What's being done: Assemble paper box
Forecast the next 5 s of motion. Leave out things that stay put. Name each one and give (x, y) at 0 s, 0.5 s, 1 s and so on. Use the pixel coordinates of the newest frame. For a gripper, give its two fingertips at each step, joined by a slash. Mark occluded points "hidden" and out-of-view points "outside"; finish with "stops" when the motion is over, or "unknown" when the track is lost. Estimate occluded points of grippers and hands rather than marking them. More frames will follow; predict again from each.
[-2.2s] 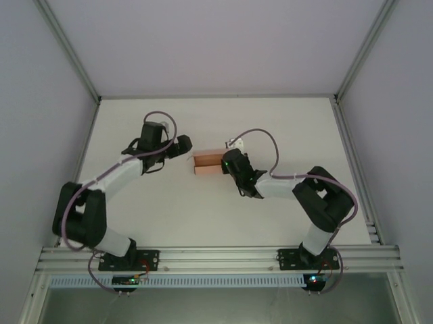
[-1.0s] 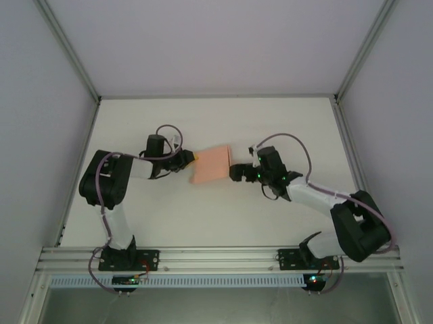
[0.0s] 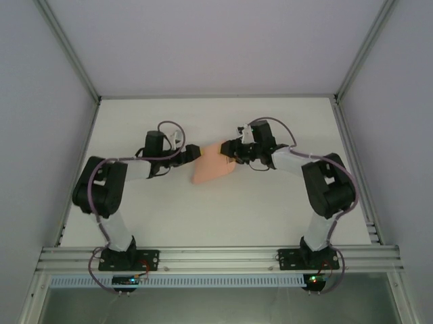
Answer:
pink paper box: (214, 163) (240, 153) (246, 156) (242, 156) (233, 159) (226, 177) (225, 181) (225, 177) (225, 174) stops
robot's left gripper: (192, 154)/(203, 150) (219, 148)/(232, 171) (224, 147)/(234, 167) (227, 154)/(231, 163) (216, 158)/(219, 167) (210, 179)/(210, 187) (212, 177)/(212, 186) (212, 175)/(213, 183) (212, 172)/(214, 180) stops
robot's right gripper: (218, 149)/(224, 152) (252, 139)/(258, 145) (253, 144)/(258, 152) (249, 144)/(255, 155) (265, 129)/(282, 132) (253, 153)/(270, 141) (244, 167)/(250, 161) (245, 164)/(245, 164) (243, 159)/(243, 159) stops

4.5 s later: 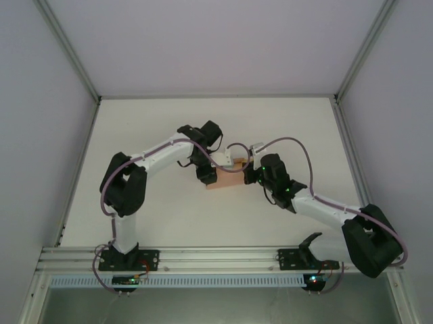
pink paper box: (225, 173) (226, 173) (224, 176) (221, 176) (220, 176) (220, 176) (220, 176) (219, 177) stops
robot's left gripper: (212, 171)/(214, 179) (213, 170)/(214, 179) (213, 162)/(218, 182) (194, 157)/(207, 173) (199, 166)/(199, 167) (200, 165)/(200, 165) (202, 168)/(202, 168) (203, 167)/(203, 167) (200, 170)/(201, 170) (202, 172)/(202, 172) (189, 172)/(198, 172)
robot's right gripper: (244, 160)/(244, 160) (244, 160)/(244, 160) (242, 163)/(242, 163) (239, 163)/(239, 163) (239, 163)/(239, 163) (238, 165)/(238, 165) (239, 165)/(239, 165) (240, 165)/(240, 165) (238, 166)/(238, 166) stops

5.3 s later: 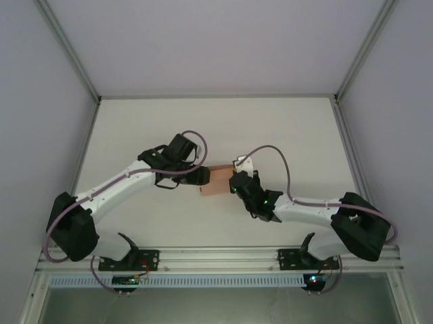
robot's left gripper: (193, 175)/(207, 176) (195, 174)/(203, 175) (198, 168)/(204, 169) (196, 172)/(205, 173) (197, 172)/(203, 173) (199, 171)/(200, 171) (199, 171)/(200, 171) (198, 169)/(198, 169) (196, 173)/(196, 173) (194, 173)/(194, 173) (191, 174)/(191, 174)

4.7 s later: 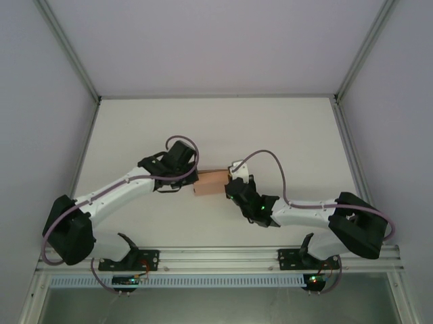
robot's left gripper: (193, 174)/(193, 174) (191, 174)/(191, 174) (192, 175)/(192, 175) (192, 174)/(193, 174) (184, 176)/(196, 177) (176, 167)/(199, 166) (192, 178)/(196, 176) (194, 176)/(194, 176) (178, 171)/(198, 166) (157, 153)/(181, 150) (138, 172)/(162, 165)
robot's right gripper: (233, 172)/(233, 172) (231, 172)/(231, 172) (227, 174)/(243, 169) (230, 156)/(248, 154) (228, 165)/(243, 164) (227, 165)/(242, 165) (227, 169)/(235, 168) (229, 168)/(229, 167) (224, 165)/(233, 162) (208, 176)/(217, 153) (210, 182)/(208, 166)

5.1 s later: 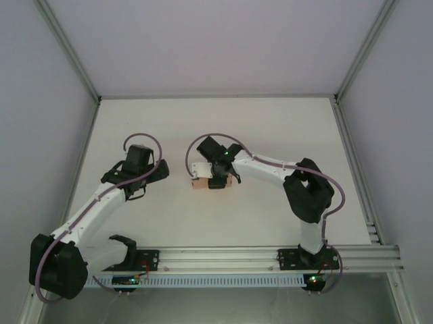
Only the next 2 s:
pink paper box: (211, 176) (223, 176) (228, 180) stops
robot's left gripper: (138, 172)/(161, 165) (137, 172)/(160, 164) (131, 168)/(155, 160) (113, 168)/(137, 161) (119, 158)/(143, 155)
robot's right gripper: (211, 181)/(210, 168) (227, 182)/(228, 164) (236, 195)/(237, 171) (276, 162)/(300, 155) (283, 160)/(305, 158)

